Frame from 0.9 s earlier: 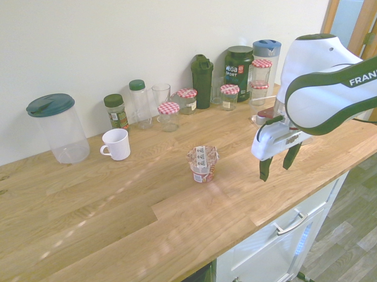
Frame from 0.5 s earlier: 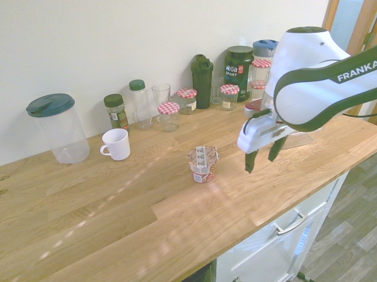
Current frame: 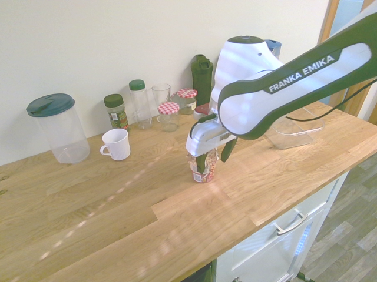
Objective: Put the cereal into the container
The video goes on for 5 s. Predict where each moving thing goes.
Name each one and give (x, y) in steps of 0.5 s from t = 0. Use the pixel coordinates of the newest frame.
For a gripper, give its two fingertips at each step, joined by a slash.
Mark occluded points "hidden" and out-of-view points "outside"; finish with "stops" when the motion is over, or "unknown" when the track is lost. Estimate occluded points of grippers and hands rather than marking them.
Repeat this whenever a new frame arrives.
red and white cereal cup: (203, 164) (196, 159) (193, 155) (190, 154) (189, 151) (190, 146) (235, 98) (275, 99) (283, 109) (281, 114) (282, 115)
robot gripper: (201, 173)/(224, 162) (192, 169)/(213, 158) (186, 166)/(208, 156) (180, 165)/(202, 153) (178, 161)/(200, 150) (179, 155)/(199, 145) (223, 104)/(243, 97) (264, 103)/(282, 98) (272, 112)/(290, 110) (270, 118)/(290, 116) (270, 119)/(291, 116)

